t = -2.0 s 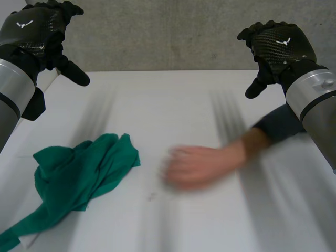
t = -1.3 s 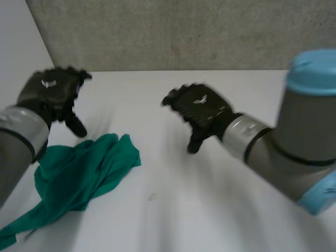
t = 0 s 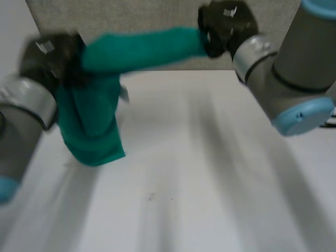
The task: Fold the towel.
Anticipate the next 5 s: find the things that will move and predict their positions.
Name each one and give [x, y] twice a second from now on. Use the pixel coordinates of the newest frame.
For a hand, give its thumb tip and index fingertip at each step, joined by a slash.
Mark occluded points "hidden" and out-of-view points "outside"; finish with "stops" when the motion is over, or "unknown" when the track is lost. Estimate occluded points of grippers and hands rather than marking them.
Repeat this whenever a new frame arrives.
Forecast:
green towel: [108, 85] [126, 123] [144, 160] [155, 177] [156, 164] [156, 150] [158, 144] [160, 139] [171, 155] [164, 52] [164, 96]
left robot hand: [87, 81]/[84, 55] [95, 112]/[96, 89] [103, 143]/[108, 123] [106, 162]/[114, 140] [103, 164]/[112, 131] [99, 166]/[109, 123] [85, 154]/[97, 119] [69, 139]/[83, 117] [54, 163]/[67, 139] outside [67, 105]/[69, 93]
right robot hand: [210, 54]/[204, 38] [216, 93]/[207, 77] [223, 132]/[211, 117] [230, 157]/[215, 141] [237, 161]/[222, 142] [244, 165]/[229, 143] [262, 155]/[247, 132] [283, 141]/[269, 119] [307, 179]/[276, 154] outside [265, 108]/[254, 90]

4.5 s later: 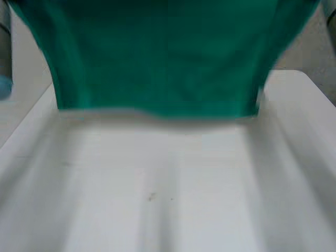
green towel: [164, 52] [164, 96] [166, 114] [169, 133] [172, 151] [176, 151] [194, 153] [201, 155] [197, 157] [191, 158] [185, 160]
left robot hand: outside [67, 105]/[69, 93] [72, 120]/[76, 100] [77, 135]/[83, 106] [82, 151]/[90, 112] [81, 155]/[89, 115] [79, 158]/[87, 114] [77, 159]/[85, 114] [80, 160]/[89, 114] [83, 160]/[93, 115] [87, 161]/[98, 115]
right robot hand: outside [265, 108]/[254, 90] [261, 113]/[249, 90] [257, 118]/[245, 90] [253, 123]/[241, 90] [285, 149]/[275, 127] [260, 160]/[245, 139] [180, 180]/[155, 157] [161, 177]/[137, 154] [157, 168]/[137, 147] [152, 160]/[138, 139]

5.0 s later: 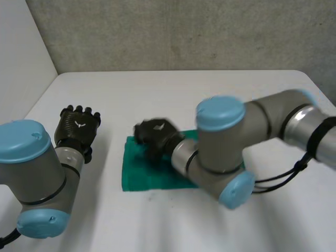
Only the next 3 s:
green towel: [185, 160] [185, 160] [186, 159] [184, 160] [162, 168] [157, 169] [157, 170]
left robot hand: [87, 161]/[98, 115] [121, 172]/[131, 128] [135, 178]/[145, 133] [123, 174]/[132, 126] [118, 159]/[125, 108] [120, 139]/[123, 86] [110, 109]/[111, 52]
right robot hand: [152, 160]/[138, 139] [200, 175]/[186, 145] [234, 177]/[221, 146] [235, 165]/[221, 139] [185, 171]/[162, 129] [198, 137]/[186, 87] [230, 94]/[231, 38]

